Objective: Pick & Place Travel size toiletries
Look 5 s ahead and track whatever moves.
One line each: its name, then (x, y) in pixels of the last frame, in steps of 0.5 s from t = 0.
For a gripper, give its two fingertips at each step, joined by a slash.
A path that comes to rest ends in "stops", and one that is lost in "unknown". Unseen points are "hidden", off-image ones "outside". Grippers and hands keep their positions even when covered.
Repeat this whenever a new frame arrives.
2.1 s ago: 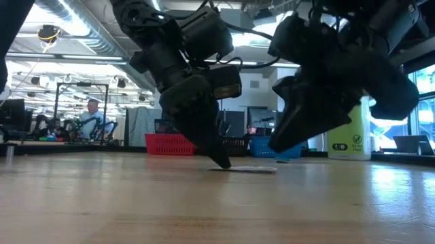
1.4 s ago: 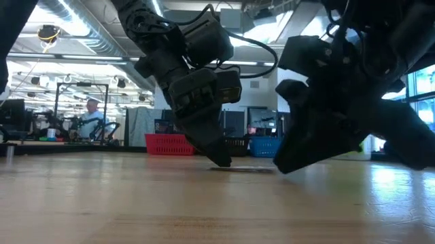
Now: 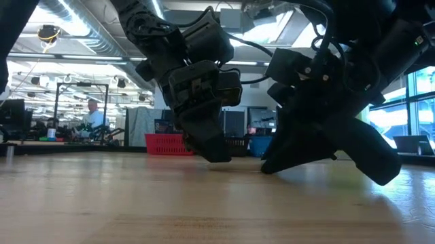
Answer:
wrapped adhesive bandage: (243, 169) (256, 169) (257, 136) (247, 111) (232, 96) (228, 113) (226, 124) hidden hidden hidden hidden
robot's left gripper: (218, 177)/(219, 171) (215, 171)/(214, 164) (193, 136)/(194, 131) (200, 81)/(202, 74) (206, 49)/(208, 40) (213, 31)/(216, 21) (214, 27)/(217, 18) (215, 26)/(217, 17) (215, 26)/(217, 17) (214, 30)/(216, 22) (213, 32)/(215, 26)
robot's right gripper: (268, 175)/(265, 170) (271, 169)/(271, 168) (280, 128)/(280, 128) (250, 96)/(250, 96) (243, 94)/(243, 94) (235, 108)/(235, 108) (233, 120)/(233, 120) (235, 128)/(235, 128) (234, 125)/(236, 125) (256, 123)/(257, 126) (271, 120)/(271, 120)

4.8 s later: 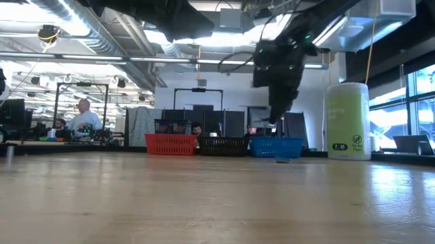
slim blue toiletry packet: (283, 161) (283, 161) (283, 161) (283, 161) (283, 161) (284, 161) (291, 164) (292, 166) (284, 168) stops
robot's left gripper: (212, 35)/(214, 28) (214, 29)/(216, 22) (214, 29)/(216, 21) (213, 32)/(215, 24) (213, 32)/(216, 23) (213, 31)/(216, 22) (214, 60)/(217, 51) (233, 109)/(238, 105) (195, 135)/(198, 135) (239, 129)/(244, 129) (262, 131)/(264, 131)
robot's right gripper: (271, 125)/(271, 125) (265, 117)/(266, 118) (268, 124)/(268, 124) (265, 128)/(265, 128) (274, 158)/(274, 158) (277, 165)/(277, 165) (282, 170)/(282, 170) (282, 171)/(282, 171) (270, 166)/(270, 166) (266, 123)/(266, 123) (290, 85)/(290, 85)

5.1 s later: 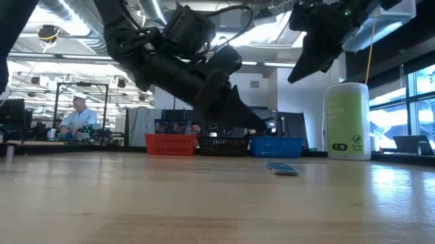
slim blue toiletry packet: (281, 169) (281, 169) (281, 169) (284, 169) (284, 169) (282, 169) (281, 169) (287, 161) stops
robot's left gripper: (264, 129)/(265, 128) (273, 148)/(273, 148) (271, 152)/(271, 152) (274, 168)/(274, 168) (275, 161)/(275, 161) (279, 150)/(279, 150) (272, 157)/(272, 157) (273, 175)/(273, 175) stops
robot's right gripper: (290, 82)/(290, 82) (293, 84)/(293, 84) (293, 84)/(293, 84) (293, 84)/(293, 84) (294, 85)/(294, 85) (294, 85)/(294, 85) (294, 85)/(294, 85) (294, 85)/(294, 85) (329, 96)/(324, 98) (306, 130)/(300, 126) (304, 156)/(280, 137)

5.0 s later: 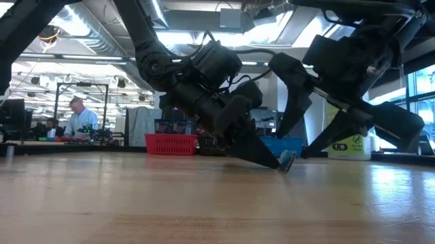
slim blue toiletry packet: (287, 161) (288, 162) (293, 152) (302, 127) (311, 103) (312, 91) (303, 95) (295, 98) (286, 100) (276, 118) (279, 134)
robot's left gripper: (271, 177)/(271, 177) (272, 174)/(272, 174) (272, 174)/(272, 174) (270, 173)/(271, 171) (256, 158)/(258, 154) (246, 104)/(248, 101) (230, 75)/(232, 73) stops
robot's right gripper: (303, 156)/(280, 137) (297, 159)/(284, 149) (284, 162)/(283, 161) (300, 145)/(299, 144) (309, 82)/(309, 82) (306, 94)/(305, 94) (292, 97)/(292, 97) (288, 98)/(288, 98) (282, 98)/(282, 98) (269, 119)/(269, 119) (270, 134)/(271, 133)

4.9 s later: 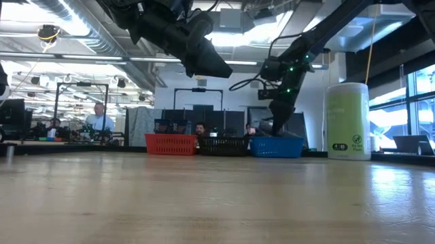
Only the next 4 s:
robot's left gripper: (230, 75)/(232, 72) (229, 76)/(231, 74) (214, 54)/(214, 53) (166, 40)/(166, 39) (134, 38)/(134, 38) (123, 52)/(123, 52) (123, 62)/(123, 62) stops
robot's right gripper: (273, 135)/(273, 134) (270, 134)/(272, 132) (266, 89)/(266, 90) (286, 80)/(286, 81) (310, 83)/(310, 83) (337, 76)/(337, 76) (340, 83)/(338, 85) stops

